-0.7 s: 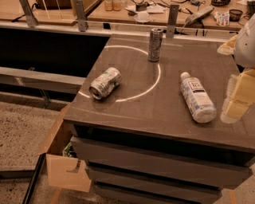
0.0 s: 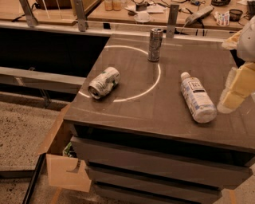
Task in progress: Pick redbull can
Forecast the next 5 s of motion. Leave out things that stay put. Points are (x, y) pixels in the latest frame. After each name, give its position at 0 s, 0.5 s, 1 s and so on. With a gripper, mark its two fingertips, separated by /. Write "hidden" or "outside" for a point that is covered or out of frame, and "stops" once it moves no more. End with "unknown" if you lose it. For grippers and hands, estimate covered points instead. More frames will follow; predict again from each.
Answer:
robot gripper with yellow fingers: (222, 109)/(223, 45) (215, 88)/(227, 35) (208, 67)/(231, 26) (199, 65)/(222, 27) (191, 63)/(213, 29) (181, 62)/(203, 31) (170, 62)/(193, 35) (159, 61)/(183, 39) (150, 60)/(173, 40) (144, 57)/(160, 42) (146, 50)/(155, 42)

